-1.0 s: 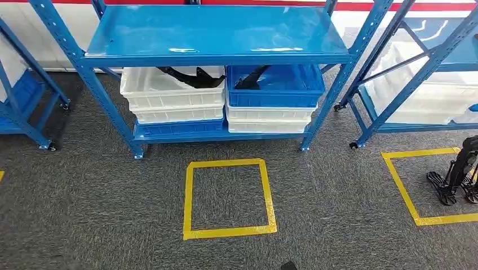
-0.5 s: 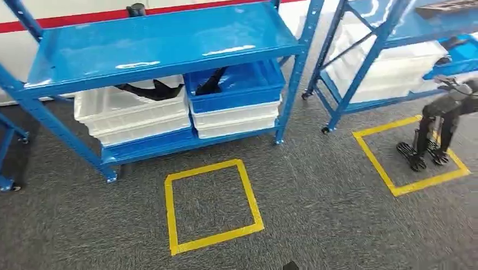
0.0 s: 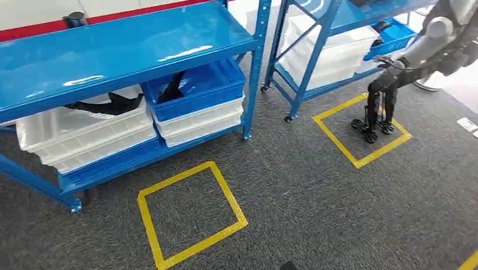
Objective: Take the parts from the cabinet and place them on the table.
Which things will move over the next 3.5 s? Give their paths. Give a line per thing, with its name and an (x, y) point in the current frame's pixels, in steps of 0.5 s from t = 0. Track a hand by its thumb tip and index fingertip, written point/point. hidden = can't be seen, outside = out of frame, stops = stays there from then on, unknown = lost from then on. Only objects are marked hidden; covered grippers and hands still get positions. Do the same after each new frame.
black robot hand: (378, 66)/(374, 58) (372, 62)/(369, 54) (367, 58)/(363, 50) (376, 63)/(372, 55) (410, 75)/(406, 66) (421, 83)/(417, 74) outside outside

